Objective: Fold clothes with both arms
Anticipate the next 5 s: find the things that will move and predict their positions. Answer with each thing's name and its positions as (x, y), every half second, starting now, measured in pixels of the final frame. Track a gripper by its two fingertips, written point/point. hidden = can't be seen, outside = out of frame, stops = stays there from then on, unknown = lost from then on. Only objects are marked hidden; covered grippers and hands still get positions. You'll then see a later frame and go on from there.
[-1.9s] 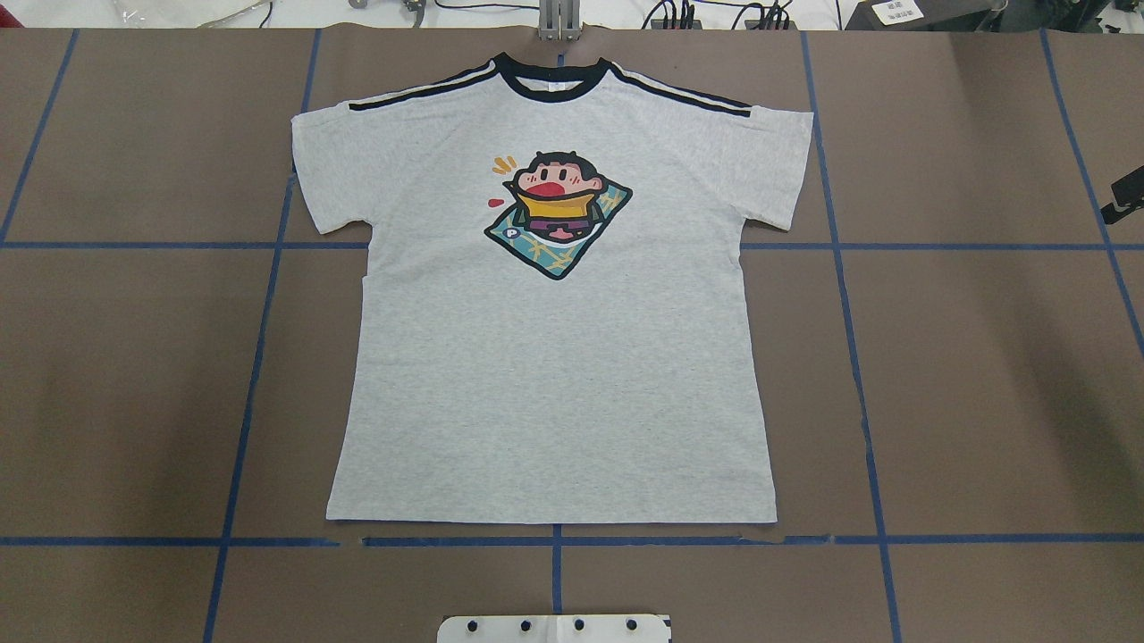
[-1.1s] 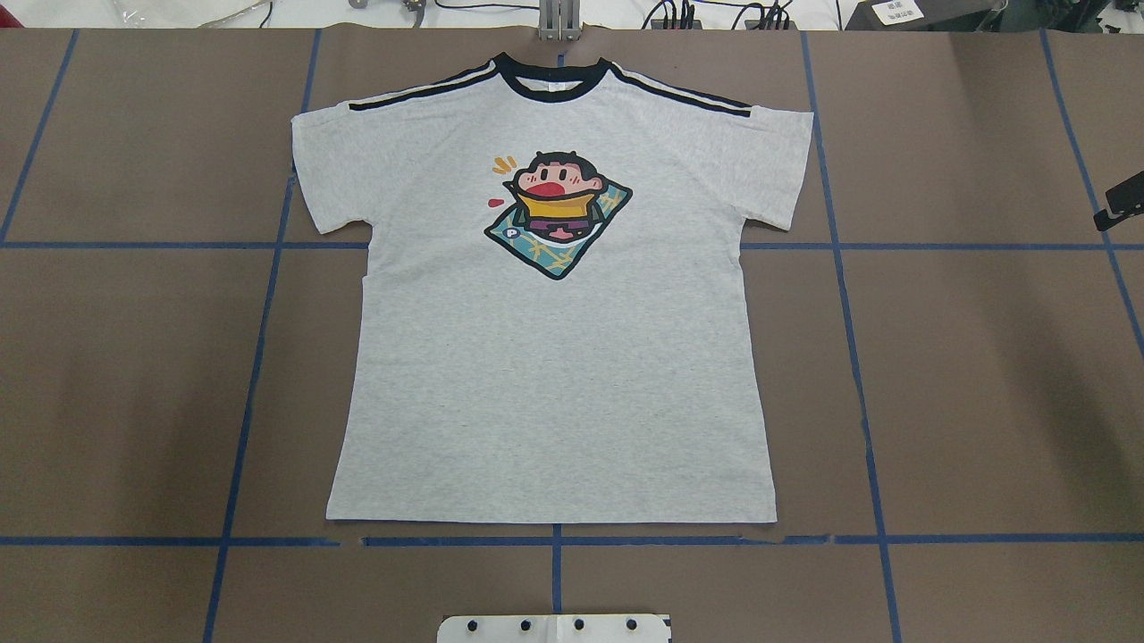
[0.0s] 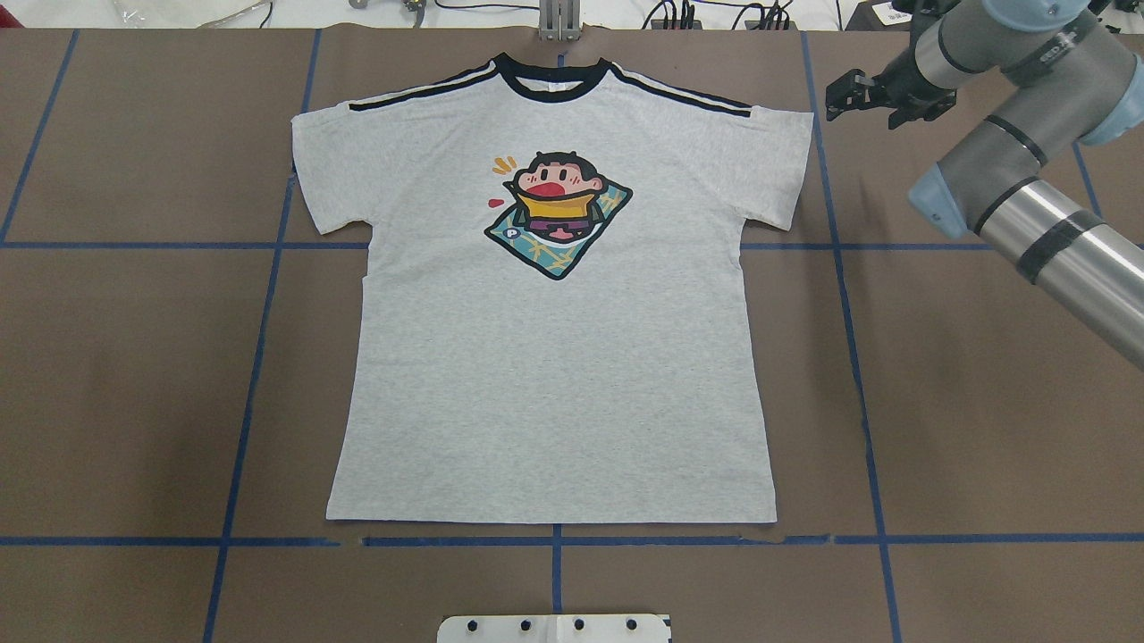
robot's left gripper: outside outside outside outside outside outside outside outside outside (11, 153)/(64, 158) (170, 131)/(222, 126)
robot's right gripper: (829, 115)/(885, 123) (792, 99)/(841, 111) (785, 110)/(825, 120) (794, 112)/(797, 113) (730, 99)/(731, 100) (668, 113)/(669, 113) (663, 101)/(664, 101) (661, 97)/(668, 99) (632, 86)/(683, 96) (657, 100)/(719, 112) (738, 141)/(799, 156)

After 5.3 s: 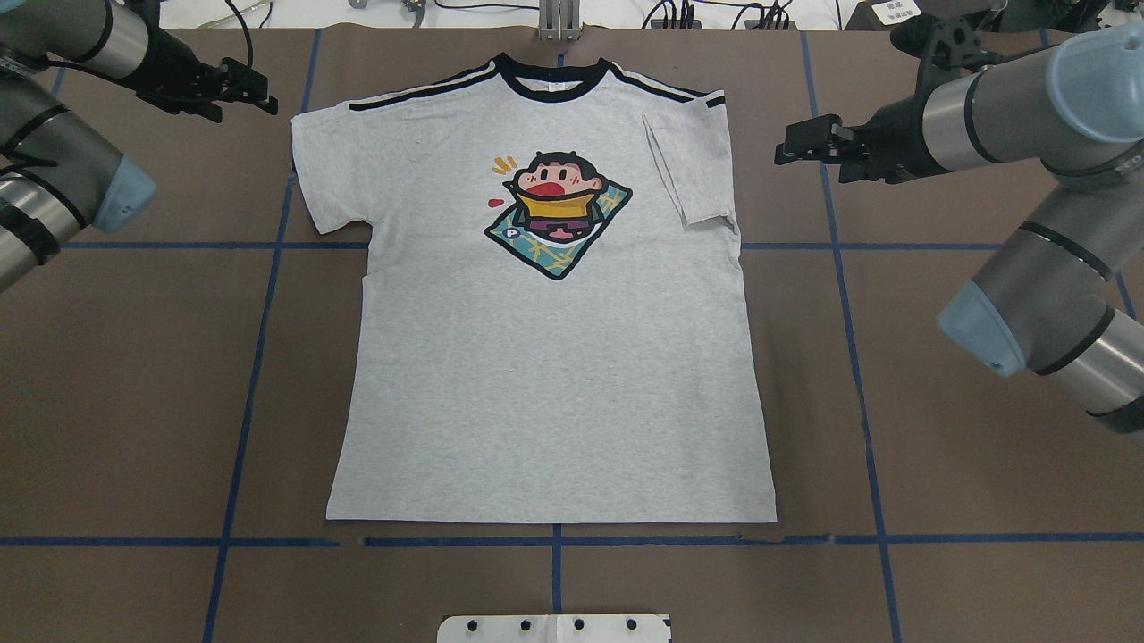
robot's left gripper: (223, 117)/(275, 111) (263, 110)/(306, 105) (274, 126)/(306, 122) (287, 125)/(304, 123) (305, 114)/(305, 114) (363, 97)/(363, 96) (427, 90)/(427, 90) (447, 94)/(449, 94) (450, 102)/(488, 95) (433, 122)/(474, 114) (352, 207)/(394, 197)
robot's right gripper: (778, 154)/(837, 171) (832, 145)/(890, 166) (839, 145)/(898, 167) (841, 146)/(900, 167) (842, 145)/(901, 167) (841, 144)/(899, 165) (842, 144)/(901, 166) (841, 142)/(900, 163) (836, 140)/(896, 161) (806, 180)/(870, 202) (757, 279)/(822, 313)

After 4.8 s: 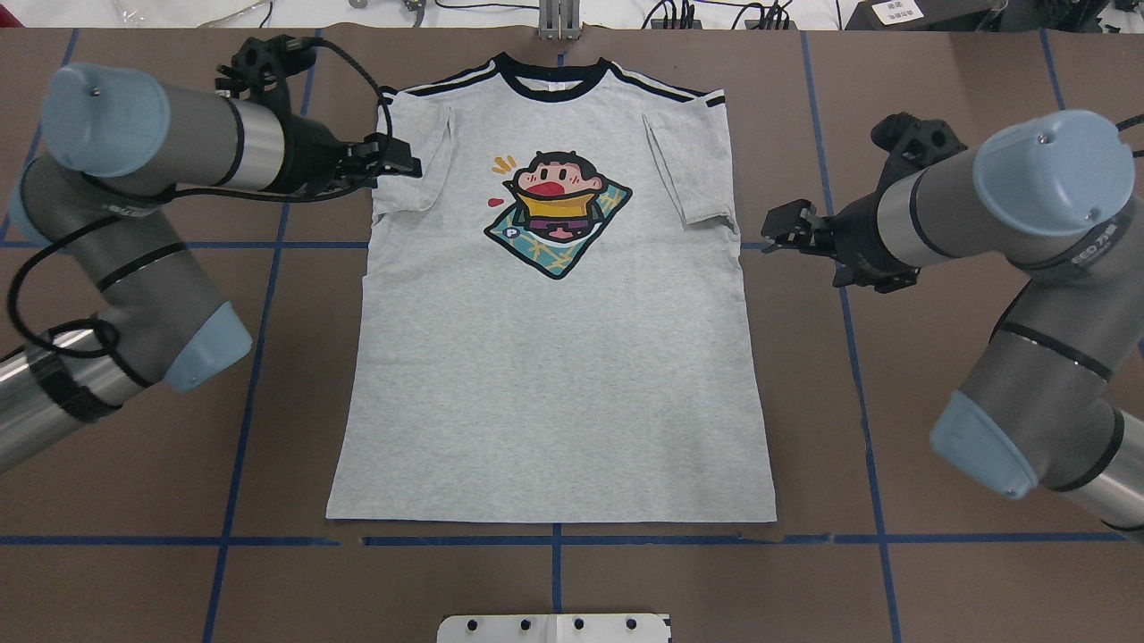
robot's left gripper: (380, 178)/(422, 168) (317, 243)/(362, 231) (315, 249)/(364, 234) (318, 247)/(367, 232) (316, 246)/(366, 232) (316, 247)/(365, 232) (315, 246)/(365, 231) (317, 301)/(368, 280) (311, 438)/(362, 413) (304, 509)/(358, 482) (309, 523)/(359, 498)
robot's right gripper: (770, 245)/(835, 275) (747, 372)/(807, 417) (754, 456)/(808, 499) (739, 496)/(788, 534) (737, 507)/(778, 539) (749, 512)/(771, 529) (761, 518)/(761, 518) (763, 521)/(763, 521) stops

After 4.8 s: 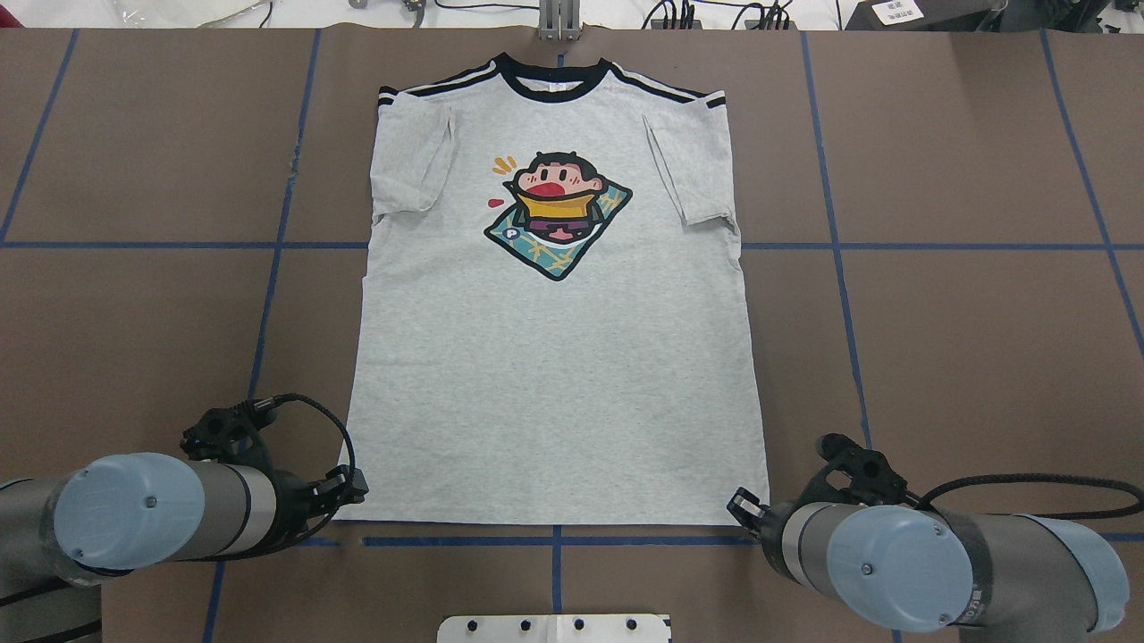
grey printed t-shirt: (554, 305) (554, 305) (554, 305) (554, 305) (558, 310) (563, 343) (566, 355) (565, 319) (563, 283) (561, 270) (558, 258)
robot's left gripper: (308, 522)/(360, 496) (311, 523)/(356, 500) (320, 520)/(354, 503) (325, 517)/(347, 506) (346, 511)/(347, 511) (363, 545)/(364, 544) (364, 608)/(365, 607) (353, 468)/(355, 468) (365, 306)/(366, 305) (360, 239)/(361, 238) (351, 196)/(352, 196)
robot's right gripper: (758, 528)/(758, 528) (758, 527)/(758, 527) (758, 526)/(758, 526) (757, 527)/(757, 527) (758, 525)/(758, 525) (767, 569)/(767, 569) (774, 581)/(774, 581) (785, 443)/(785, 443) (767, 303)/(767, 303) (774, 207)/(774, 207) (750, 151)/(750, 151)

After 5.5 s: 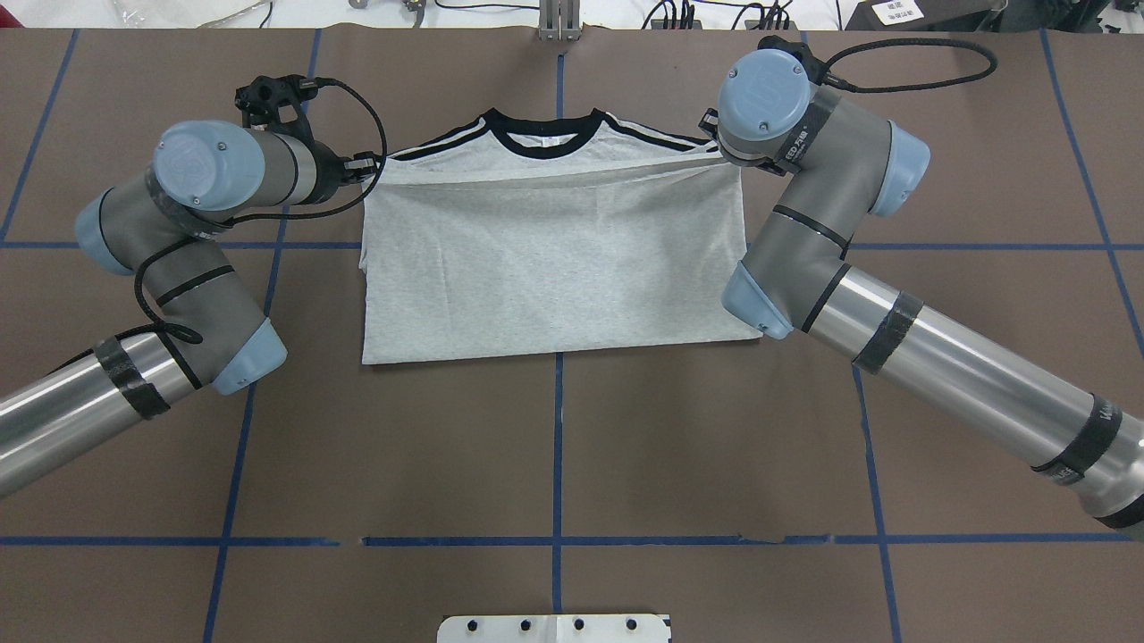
grey printed t-shirt: (556, 245) (556, 243) (556, 243) (556, 243) (556, 243) (556, 243) (556, 243) (556, 243) (556, 245) (578, 272) (606, 341)
robot's left gripper: (358, 177)/(359, 176) (349, 158)/(353, 157) (339, 147)/(354, 143) (333, 148)/(347, 144) (328, 144)/(342, 140) (328, 141)/(342, 137) (328, 140)/(342, 137) (325, 142)/(339, 138) (326, 143)/(340, 139) (336, 156)/(349, 151) (364, 212)/(377, 206)
robot's right gripper: (742, 154)/(742, 154) (737, 150)/(738, 150) (711, 132)/(756, 160) (741, 212)/(794, 253) (729, 275)/(778, 318) (729, 298)/(776, 337) (730, 307)/(772, 342) (738, 318)/(757, 335) (756, 330)/(757, 332) (771, 378)/(773, 380) (768, 550)/(770, 552)

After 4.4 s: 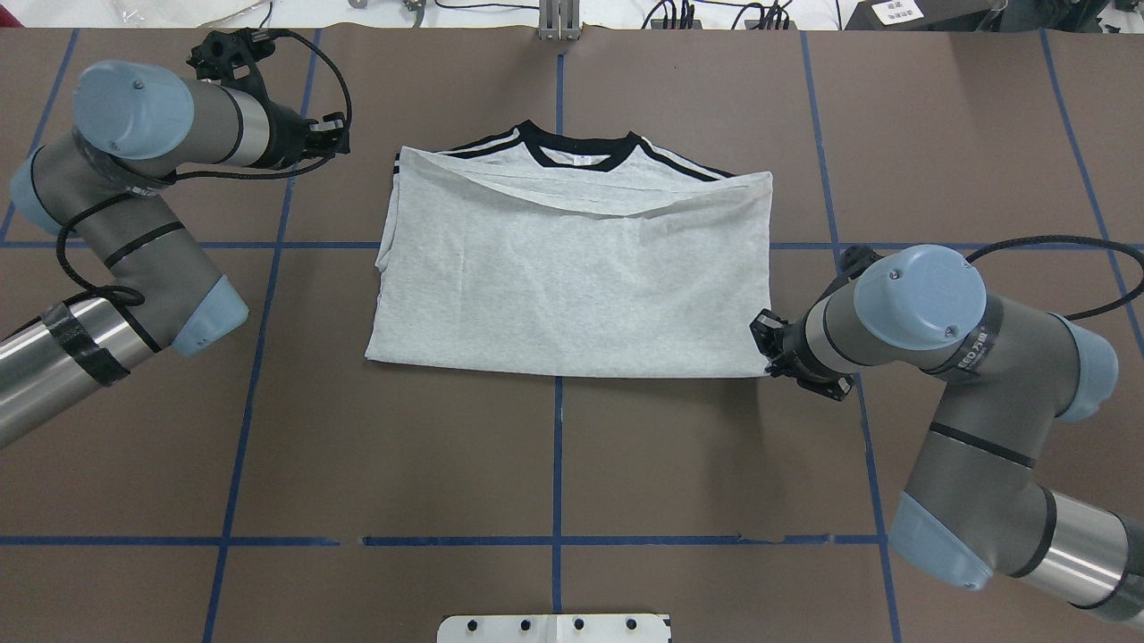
grey printed t-shirt: (574, 263) (603, 332) (619, 381) (634, 427) (643, 455) (643, 455) (643, 455) (643, 455) (641, 454) (623, 440) (567, 376)
robot's left gripper: (333, 152)/(347, 148) (361, 206)/(375, 200) (381, 246)/(398, 237) (398, 282)/(420, 268) (384, 362)/(411, 342) (382, 415)/(415, 393) (392, 430)/(424, 410) (396, 430)/(421, 414) (401, 420)/(412, 414) (385, 366)/(386, 366) (379, 222)/(380, 221)
robot's right gripper: (771, 366)/(773, 367) (766, 521)/(768, 523) outside (735, 639)/outside (700, 463)/(773, 515) (686, 380)/(754, 429) (685, 374)/(752, 422) (685, 374)/(751, 422) (685, 377)/(752, 425) (689, 372)/(755, 421) (693, 344)/(756, 393)

